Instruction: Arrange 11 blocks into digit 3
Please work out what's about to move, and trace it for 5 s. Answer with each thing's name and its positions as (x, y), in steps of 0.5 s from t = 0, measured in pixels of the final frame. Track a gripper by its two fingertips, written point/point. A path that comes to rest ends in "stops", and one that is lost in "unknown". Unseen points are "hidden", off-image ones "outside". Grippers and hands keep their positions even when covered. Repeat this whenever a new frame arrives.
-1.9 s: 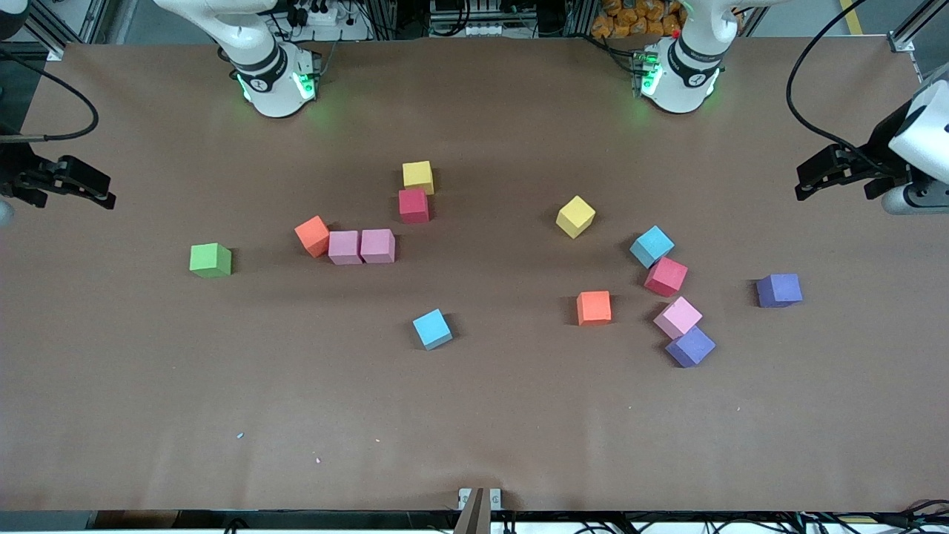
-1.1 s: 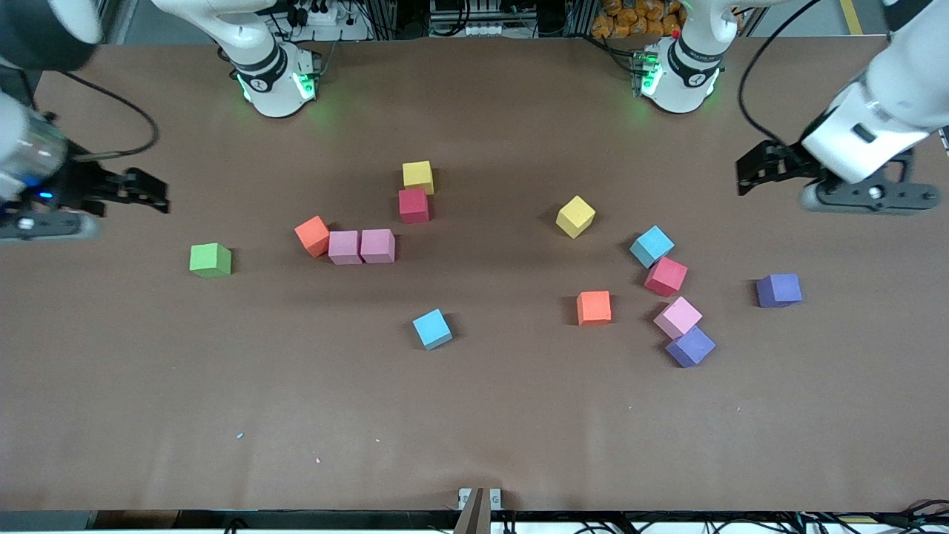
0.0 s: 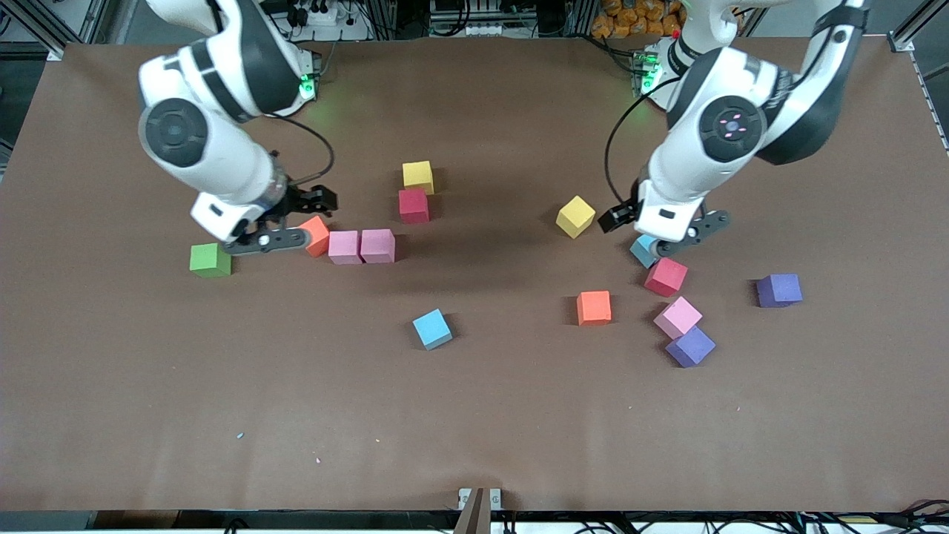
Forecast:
yellow block: (418, 177) (418, 177) (418, 177) (418, 177) (418, 177) (418, 177) (419, 176) (421, 175) (435, 175) (448, 180) (455, 188)
yellow block: (575, 217) (575, 217) (575, 217) (575, 217) (575, 217) (575, 217) (572, 217) (558, 220) (522, 209) (506, 206) (495, 203)
robot's left gripper: (612, 228)/(652, 206) (593, 229)/(628, 206) (589, 227)/(621, 202) (571, 222)/(601, 198) (562, 220)/(592, 197) (562, 223)/(591, 201) (567, 224)/(590, 208) (558, 228)/(571, 212) (516, 214)/(523, 195) (505, 213)/(509, 193) (491, 209)/(493, 189)
robot's right gripper: (279, 218)/(327, 212) (342, 205)/(387, 203) (369, 205)/(409, 207) (389, 192)/(426, 191) (397, 183)/(434, 180) (399, 181)/(434, 178) (400, 180)/(434, 177) (409, 175)/(431, 173) (424, 171)/(447, 170) (435, 177)/(458, 175) (442, 189)/(465, 187)

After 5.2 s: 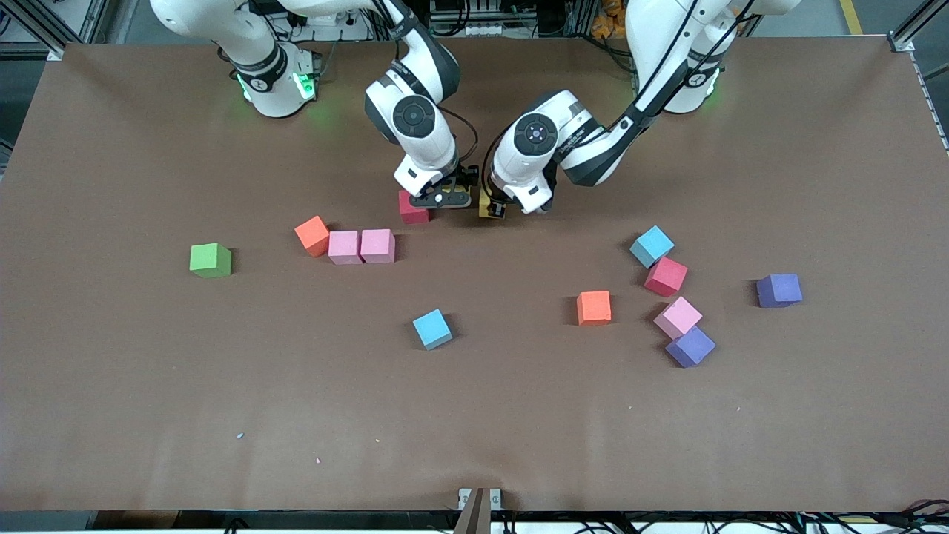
yellow block: (457, 190) (454, 192) (450, 191) (447, 190) (434, 203) (432, 203) (435, 196) (439, 189) (442, 183) stops
red block: (414, 205) (414, 205) (414, 205) (414, 205) (401, 212) stops
robot's left gripper: (492, 209)/(494, 189) (490, 209)/(492, 189) (487, 206)/(487, 186) (483, 202)/(483, 182) (480, 197)/(481, 178) (479, 201)/(483, 167) (480, 199)/(485, 163) (507, 211)/(513, 172) (547, 257)/(565, 220) (566, 293)/(599, 266) (572, 294)/(610, 274)
robot's right gripper: (442, 189)/(465, 188) (436, 193)/(458, 188) (433, 194)/(452, 181) (434, 197)/(449, 179) (421, 213)/(430, 193) (422, 216)/(426, 195) (432, 204)/(433, 184) (432, 200)/(433, 180) (437, 194)/(439, 174) stops

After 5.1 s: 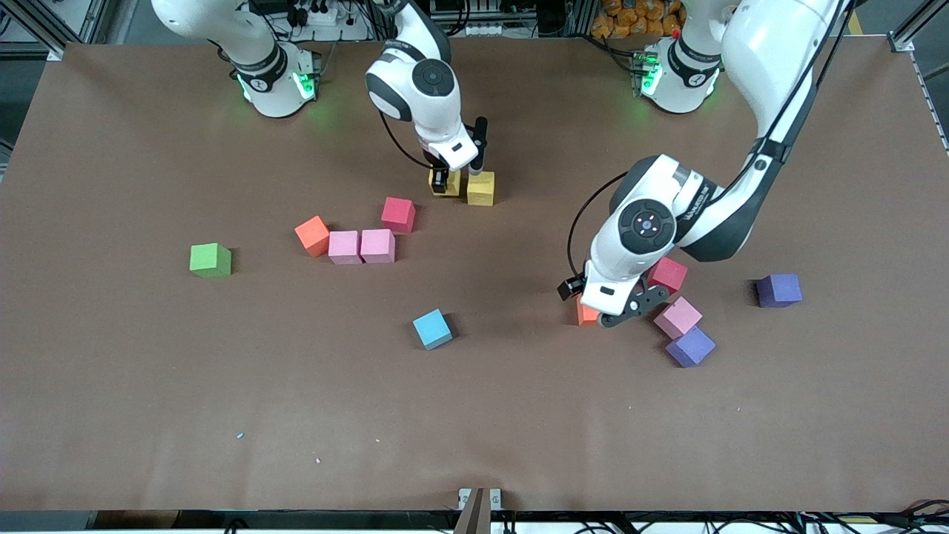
orange block: (593, 307) (593, 307) hidden hidden hidden (585, 313) (577, 313) (572, 305) (576, 279) (579, 256) (570, 236)
robot's left gripper: (572, 294)/(610, 274) (579, 299)/(618, 286) (577, 307)/(617, 300) (576, 308)/(616, 304) (577, 310)/(610, 306) (580, 316)/(601, 312) (576, 320)/(597, 311) (568, 312)/(583, 295) (577, 289)/(589, 269) (579, 267)/(591, 246) (574, 243)/(585, 222)
robot's right gripper: (442, 189)/(445, 169) (449, 192)/(452, 172) (449, 196)/(452, 176) (451, 196)/(454, 176) (454, 198)/(457, 178) (455, 200)/(458, 180) (455, 202)/(459, 179) (449, 202)/(453, 170) (440, 195)/(446, 161) (413, 206)/(424, 172) (394, 222)/(404, 187)

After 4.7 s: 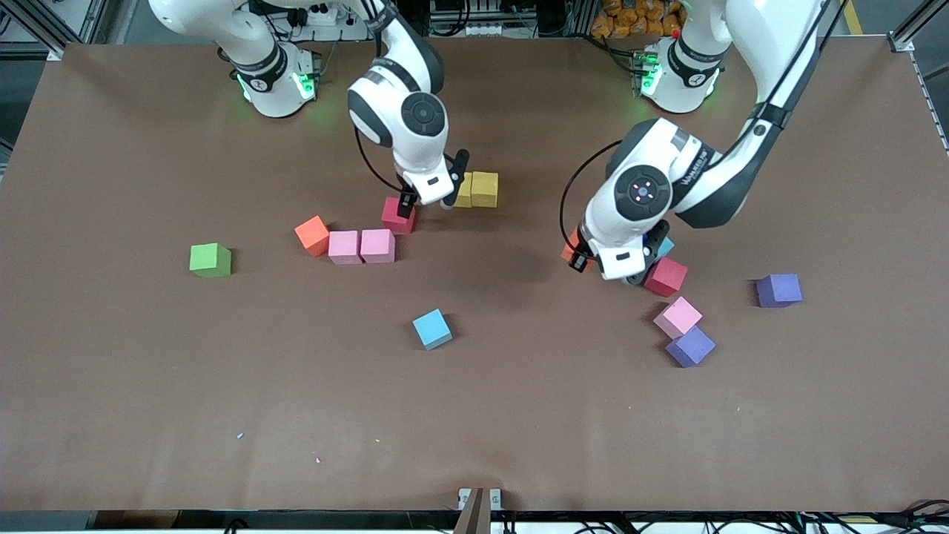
orange block: (578, 248) (565, 230) (551, 216) (535, 201) (528, 195) (524, 191) (519, 187) stops
robot's left gripper: (577, 257)/(589, 237) (568, 238)/(578, 218) (550, 225)/(556, 205) (534, 209)/(537, 189) (532, 205)/(533, 185) (527, 203)/(528, 183) (520, 196)/(520, 176) stops
robot's right gripper: (405, 212)/(416, 177) (386, 230)/(395, 193) (389, 238)/(397, 202) (389, 232)/(397, 197) (396, 228)/(404, 193) (395, 227)/(402, 192) (395, 225)/(402, 194) (397, 220)/(402, 201) (392, 216)/(398, 197) (395, 213)/(404, 195) (393, 213)/(407, 197)

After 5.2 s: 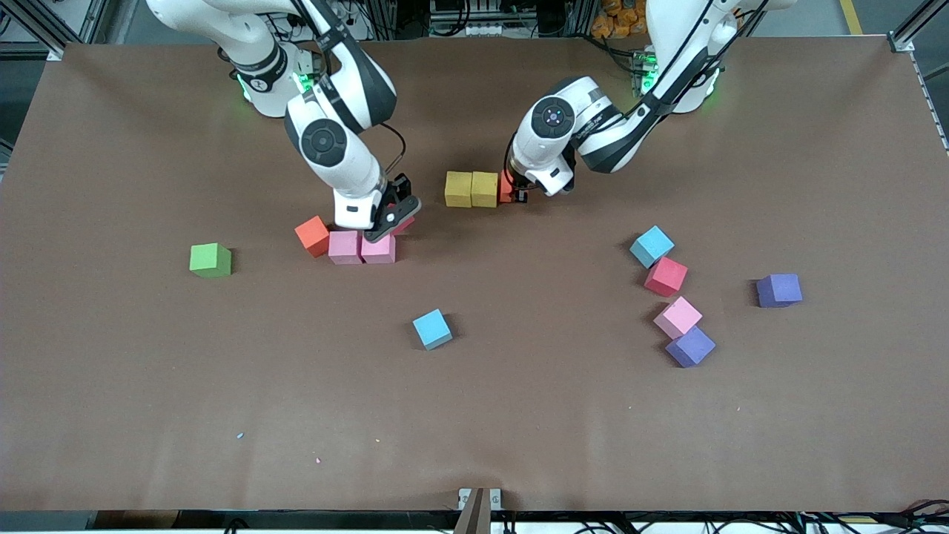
red block: (396, 217) (414, 220) (431, 224) (447, 226) (451, 222) (455, 218) stops
robot's left gripper: (514, 196)/(514, 176) (514, 196)/(514, 176) (512, 198)/(513, 179) (511, 199)/(512, 180) (511, 200)/(511, 180) (511, 200)/(511, 180) (512, 207)/(512, 172) (516, 206)/(517, 170) (516, 211)/(524, 175) (538, 243)/(554, 206) (584, 290)/(611, 258)
robot's right gripper: (384, 219)/(401, 206) (391, 223)/(412, 217) (420, 225)/(441, 225) (437, 221)/(457, 224) (450, 211)/(470, 213) stops

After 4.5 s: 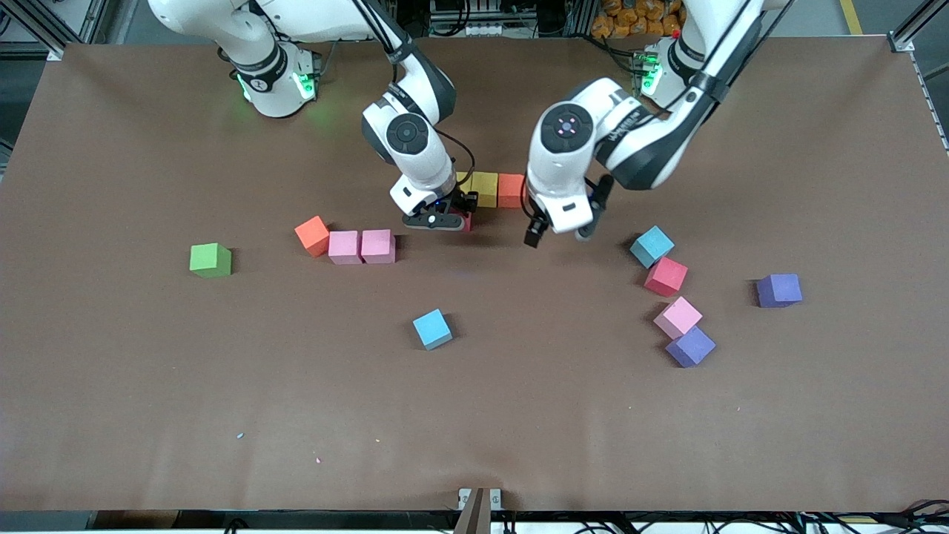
light blue block: (432, 329) (432, 329) (432, 329) (432, 329) (432, 329) (432, 329) (432, 329) (433, 319) (435, 310) (436, 296) (438, 266)
pink block: (678, 317) hidden hidden hidden (678, 317) (678, 317) (678, 316) (682, 300) (685, 284) (682, 260) (658, 212)
robot's left gripper: (537, 241)/(553, 205) (582, 289)/(609, 257) (631, 310)/(672, 292) (659, 322)/(699, 305) (676, 329)/(713, 309) (671, 333)/(703, 309) (669, 331)/(699, 308) (672, 332)/(692, 317) (674, 323)/(694, 306) (685, 275)/(704, 254) (653, 226)/(673, 203)
robot's right gripper: (445, 214)/(465, 215) (444, 214)/(467, 215) (440, 214)/(476, 215) (429, 239)/(468, 237) (421, 291)/(462, 283) (408, 341)/(448, 330) (419, 348)/(452, 337) (422, 341)/(446, 334) (426, 322)/(449, 317) (428, 298)/(451, 294) (431, 269)/(453, 268)

